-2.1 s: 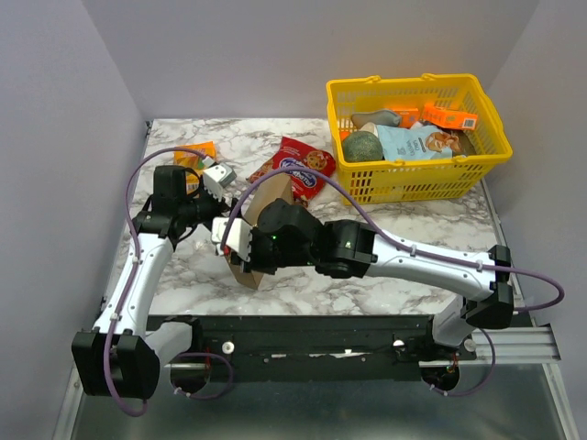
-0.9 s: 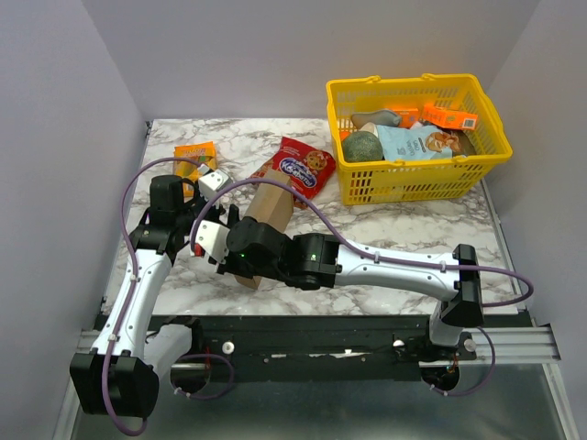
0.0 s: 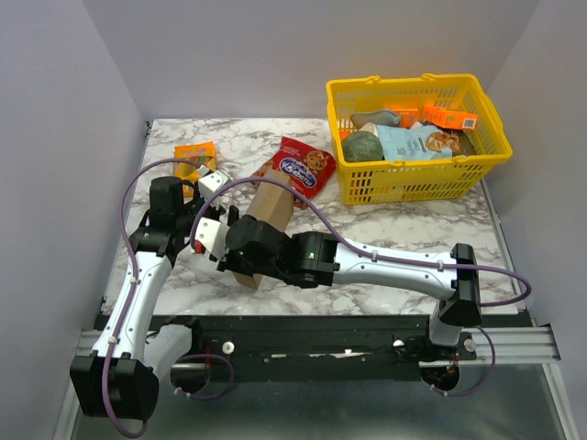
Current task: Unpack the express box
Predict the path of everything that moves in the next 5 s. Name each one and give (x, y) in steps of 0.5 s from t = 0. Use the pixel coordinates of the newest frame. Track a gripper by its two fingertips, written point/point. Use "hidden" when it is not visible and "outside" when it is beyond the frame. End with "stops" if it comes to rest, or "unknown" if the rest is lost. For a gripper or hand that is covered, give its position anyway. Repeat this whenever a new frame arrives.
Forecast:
brown cardboard box: (262, 229) (261, 230) (257, 229) (254, 229) (251, 228) (249, 228) (255, 228) stops
robot's left gripper: (226, 211)/(248, 228) (226, 211)/(248, 228) (227, 210)/(249, 227) (229, 209)/(250, 226) (231, 208)/(251, 225) (233, 203)/(252, 223) (242, 201)/(259, 223) (246, 200)/(262, 224) (246, 199)/(261, 224) (228, 171)/(252, 196) (191, 214)/(217, 212)
robot's right gripper: (226, 253)/(227, 249) (228, 255)/(230, 251) (242, 256)/(243, 252) (256, 255)/(256, 250) (257, 256)/(257, 252) (236, 259)/(236, 254) (249, 254)/(248, 250) (257, 251)/(256, 247) (274, 249)/(274, 245) (287, 189)/(289, 185) (284, 217)/(286, 214)

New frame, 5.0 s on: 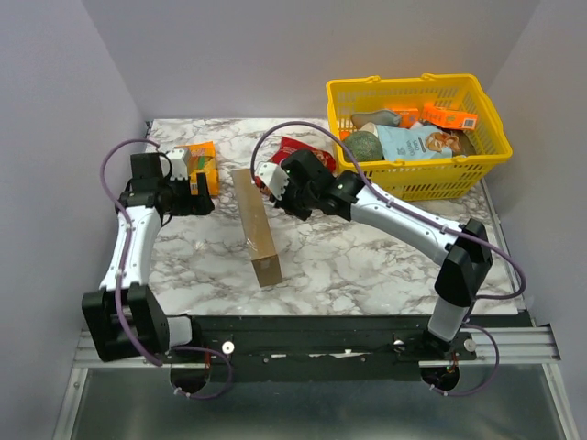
brown cardboard box: (257, 227) (252, 231) (252, 231) (252, 231) (254, 239) (255, 246) (255, 247) (255, 247) (251, 263) stops
robot's left gripper: (186, 205)/(213, 205) (224, 203)/(244, 206) (222, 194)/(243, 195) (226, 186)/(246, 187) (237, 214)/(253, 215) (243, 229)/(256, 234) (243, 235)/(255, 240) (255, 198)/(266, 201) (267, 226)/(274, 225) stops
robot's right gripper: (287, 211)/(288, 208) (260, 281)/(260, 277) (324, 195)/(326, 191) (290, 146)/(292, 144) (298, 201)/(300, 198) (301, 164)/(303, 162) (289, 151)/(292, 148) (294, 158)/(296, 155) (281, 173)/(284, 170) (281, 189)/(284, 186) (280, 194)/(282, 191)

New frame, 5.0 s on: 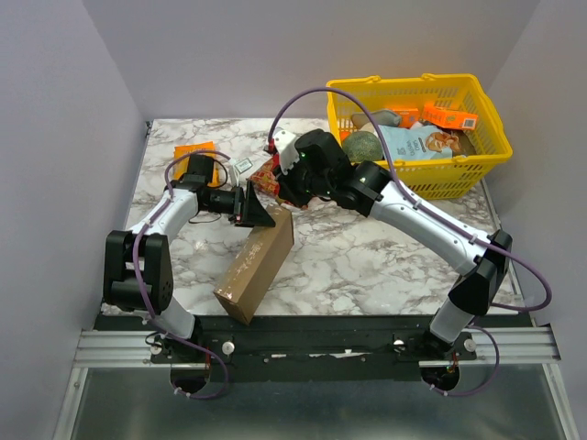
yellow utility knife: (285, 195) (284, 195) (282, 194) (282, 194) (282, 195) (286, 198) (293, 199) (300, 199) (301, 201) (305, 204) (320, 223)
robot's right gripper: (280, 194)/(282, 191) (278, 193)/(280, 190) (276, 190)/(279, 187) (275, 192)/(278, 189) (276, 193)/(279, 190) (282, 197)/(284, 193) (289, 198)/(291, 195) (294, 197)/(297, 195) (294, 200)/(297, 197) (301, 204)/(304, 202) (315, 219)/(318, 217)

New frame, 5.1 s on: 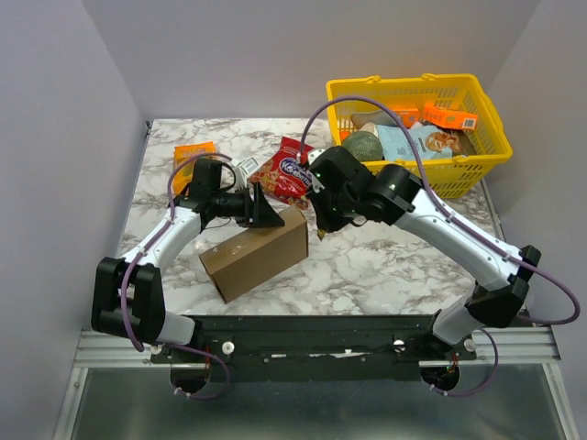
brown cardboard box: (255, 255) (255, 255) (255, 255) (255, 255) (255, 253) (254, 248) (254, 247) (256, 247) (267, 249) stops
yellow utility knife: (322, 226) hidden hidden hidden (395, 261) stops
robot's left gripper: (274, 223)/(283, 222) (270, 205)/(284, 209) (236, 188)/(252, 193) (226, 207)/(243, 212) (221, 234)/(238, 242) (222, 240)/(237, 257) (210, 234)/(230, 247) (222, 229)/(241, 230) (241, 234)/(257, 236) stops
robot's right gripper: (321, 223)/(324, 221) (350, 229)/(352, 226) (354, 253)/(359, 229) (357, 276)/(354, 241) (317, 256)/(318, 235) (261, 204)/(266, 189) (259, 194)/(280, 169) (250, 234)/(269, 213) (253, 237)/(273, 217) (256, 235)/(278, 212) (251, 235)/(274, 213)

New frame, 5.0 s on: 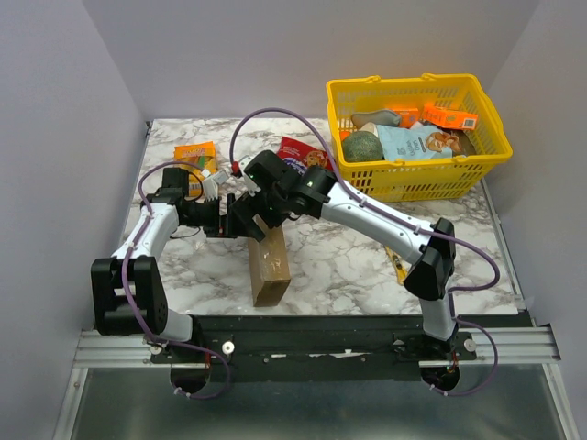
brown cardboard box: (267, 249) (274, 251) (267, 257) (288, 258) (291, 257) (292, 256) (293, 256) (296, 255) (296, 255) (290, 254) (270, 250)
robot's left gripper: (238, 234)/(254, 233) (239, 234)/(254, 232) (238, 238)/(253, 235) (233, 249)/(250, 244) (237, 238)/(253, 239) (269, 242)/(280, 251) (268, 246)/(278, 255) (268, 247)/(277, 256) (267, 247)/(274, 259) (256, 245)/(260, 264) (238, 231)/(247, 252)
robot's right gripper: (251, 235)/(274, 213) (263, 234)/(287, 212) (257, 234)/(271, 219) (291, 228)/(306, 216) (317, 238)/(335, 226) (320, 237)/(334, 226) (325, 245)/(338, 234) (340, 250)/(351, 241) (333, 243)/(344, 237) (333, 244)/(343, 238) (332, 235)/(342, 226)

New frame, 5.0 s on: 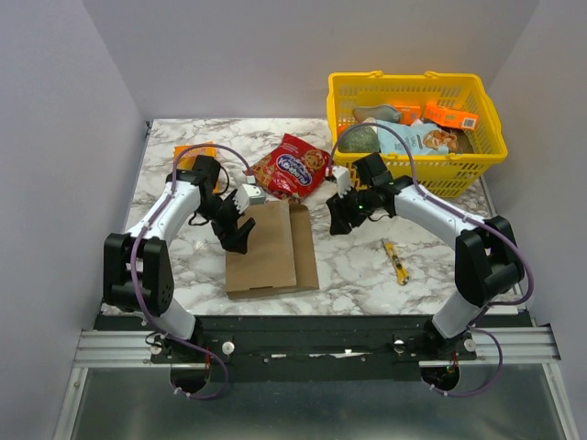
brown cardboard box: (269, 249) (269, 249) (269, 249) (269, 249) (269, 249) (269, 249) (267, 249) (256, 244) (253, 246) (259, 251) (262, 254)
robot's left gripper: (238, 231)/(247, 251) (236, 233)/(248, 252) (235, 230)/(250, 246) (235, 229)/(252, 244) (235, 234)/(251, 250) (235, 234)/(251, 249) (238, 229)/(254, 244) (267, 200)/(279, 226) (261, 215)/(272, 242) (226, 208)/(244, 231) (230, 215)/(250, 233)
robot's right gripper: (331, 231)/(340, 222) (308, 199)/(312, 189) (302, 200)/(302, 191) (302, 203)/(299, 191) (299, 208)/(296, 199) (302, 209)/(299, 203) (304, 209)/(304, 209) (299, 193)/(299, 193) (314, 204)/(314, 204) (342, 218)/(342, 218) (339, 213)/(350, 184)

